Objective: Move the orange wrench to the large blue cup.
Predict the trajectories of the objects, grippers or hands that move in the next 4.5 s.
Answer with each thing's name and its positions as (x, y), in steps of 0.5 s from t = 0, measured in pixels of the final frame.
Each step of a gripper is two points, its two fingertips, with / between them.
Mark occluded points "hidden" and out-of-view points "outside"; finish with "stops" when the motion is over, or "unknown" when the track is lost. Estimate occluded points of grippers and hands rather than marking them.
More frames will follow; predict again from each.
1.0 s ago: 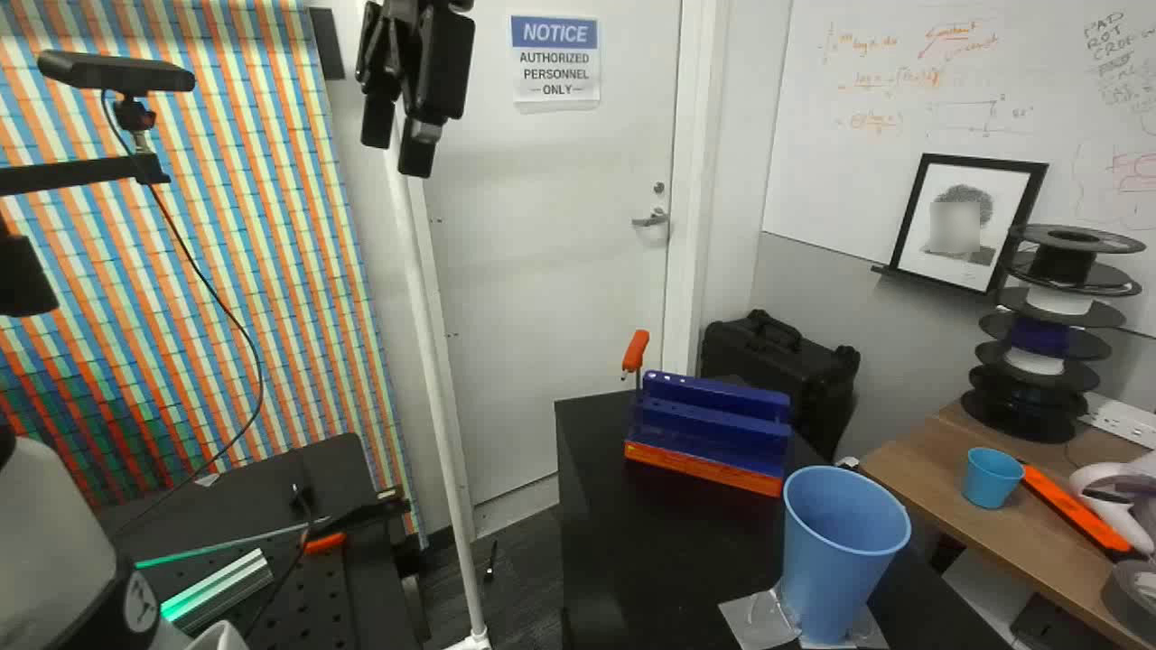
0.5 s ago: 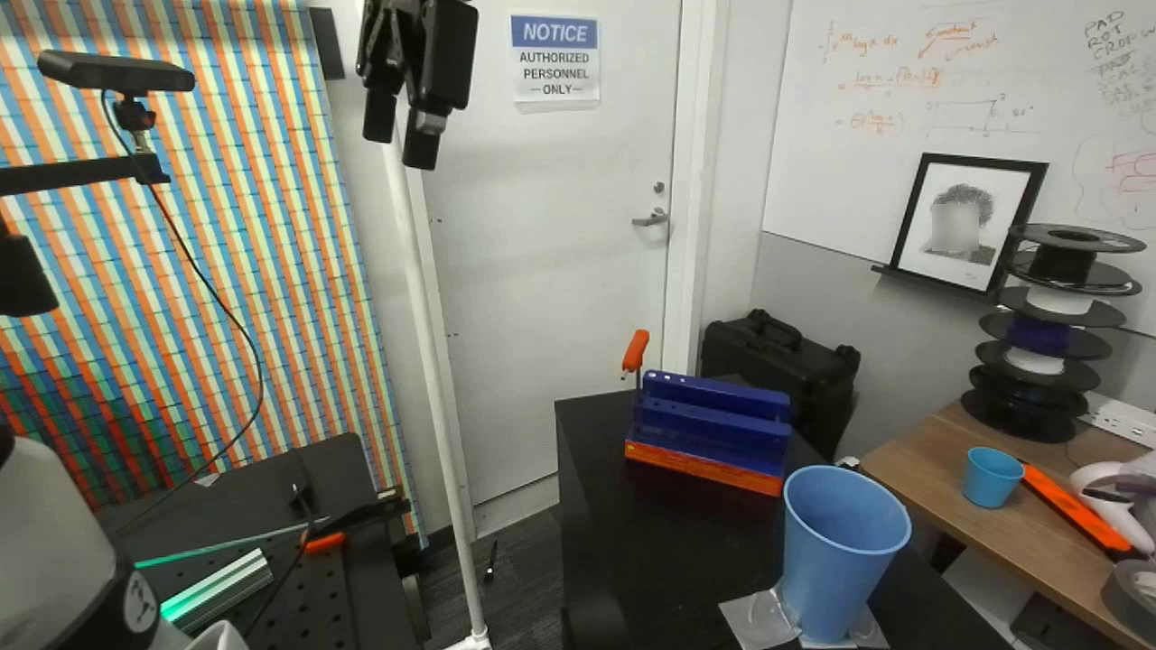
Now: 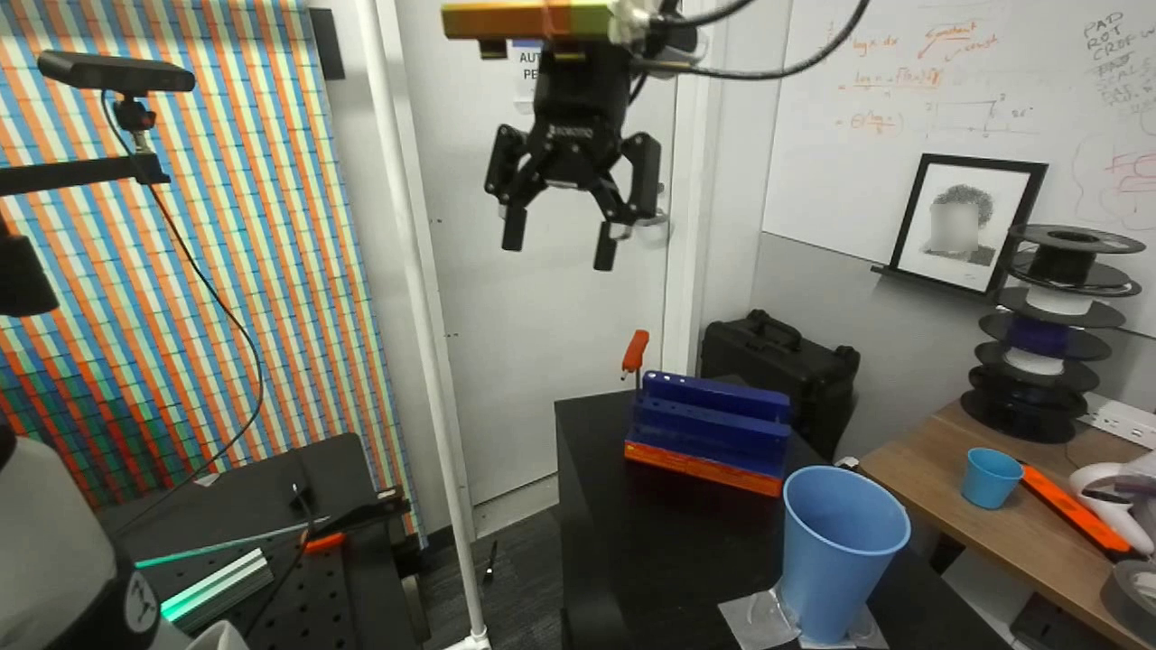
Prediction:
orange T-handle wrench: (636, 365) (636, 365) (636, 365) (641, 365) (643, 356) (636, 305) (659, 242) (776, 337) (807, 422) (779, 490)
gripper: (595, 266)/(510, 248) (681, 323)/(598, 315) (682, 355)/(606, 346) (659, 371)/(626, 368) (650, 360)/(634, 358) (647, 303)/(630, 302) (671, 229)/(650, 229) (792, 322)/(763, 318) (818, 407)/(792, 400) (777, 432)/(744, 416)

